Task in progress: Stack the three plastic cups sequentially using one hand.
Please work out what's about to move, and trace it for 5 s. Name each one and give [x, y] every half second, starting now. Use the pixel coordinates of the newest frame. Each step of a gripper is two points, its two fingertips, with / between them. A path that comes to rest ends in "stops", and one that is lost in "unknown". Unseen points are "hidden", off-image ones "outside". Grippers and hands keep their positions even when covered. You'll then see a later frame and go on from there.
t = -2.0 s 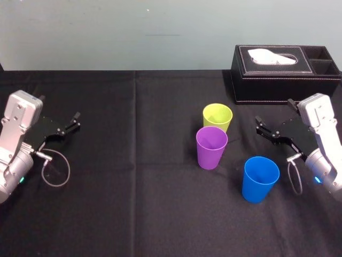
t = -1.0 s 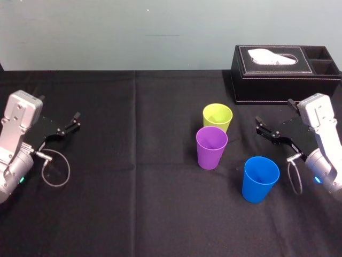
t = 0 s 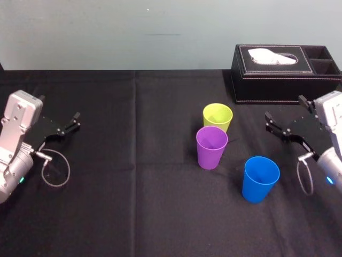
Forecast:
blue plastic cup: [260, 179] [260, 179] [260, 179] [260, 179] [260, 179] [259, 179] [256, 178] [256, 178] [259, 179] [262, 177] [264, 160]
robot's right gripper: [267, 114]/[298, 99] [290, 147]/[321, 130] [296, 183]/[325, 163] [280, 210]/[305, 186] [262, 203]/[287, 182] [252, 195]/[279, 176] [245, 187]/[272, 170] [238, 182]/[266, 165] [240, 178]/[268, 163] [243, 177]/[265, 164] [247, 159]/[268, 147]

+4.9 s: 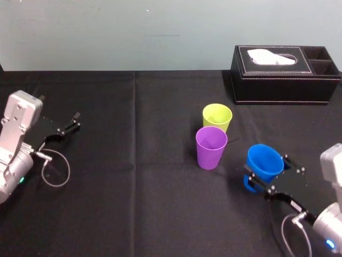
blue plastic cup: [263, 168] [266, 128] [250, 115] [235, 103] [222, 94] [221, 100] [220, 105] [220, 105] [217, 120] stops
robot's right gripper: [245, 167]/[266, 154] [247, 126]/[268, 113] [227, 102]/[247, 90] [211, 92]/[231, 79] [207, 92]/[226, 81] [206, 98]/[225, 87] [205, 104]/[224, 93] [205, 103]/[224, 92] [202, 105]/[228, 90] [212, 106]/[239, 89] [236, 137]/[263, 120]

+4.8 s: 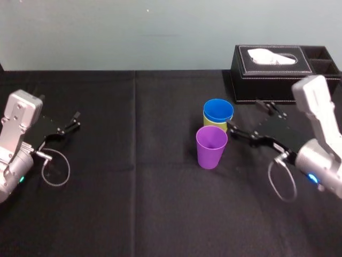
purple plastic cup: [211, 147] [211, 147] [211, 147] [211, 147] [211, 147] [210, 147] [210, 145] [214, 138] [222, 111] [222, 87] [221, 89]
robot's right gripper: [227, 122]/[254, 105] [233, 166]/[260, 146] [215, 174]/[240, 154] [203, 164]/[229, 147] [195, 152]/[221, 137] [193, 146]/[220, 132] [195, 145]/[218, 133] [199, 139]/[220, 127] [208, 106]/[230, 93] [208, 82]/[229, 70] [206, 85]/[226, 75]

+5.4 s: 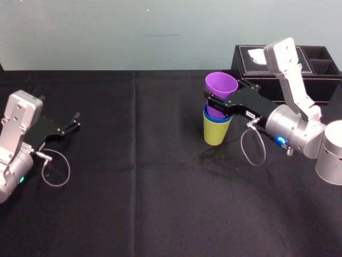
purple plastic cup: [220, 95] [219, 104] [219, 108] [218, 109] [218, 115] stops
robot's right gripper: [205, 92]/[225, 81] [205, 100]/[224, 90] [205, 104]/[224, 94] [204, 106]/[223, 96] [202, 108]/[227, 94] [206, 102]/[232, 88] [229, 95]/[259, 84] [239, 106]/[274, 98] stops

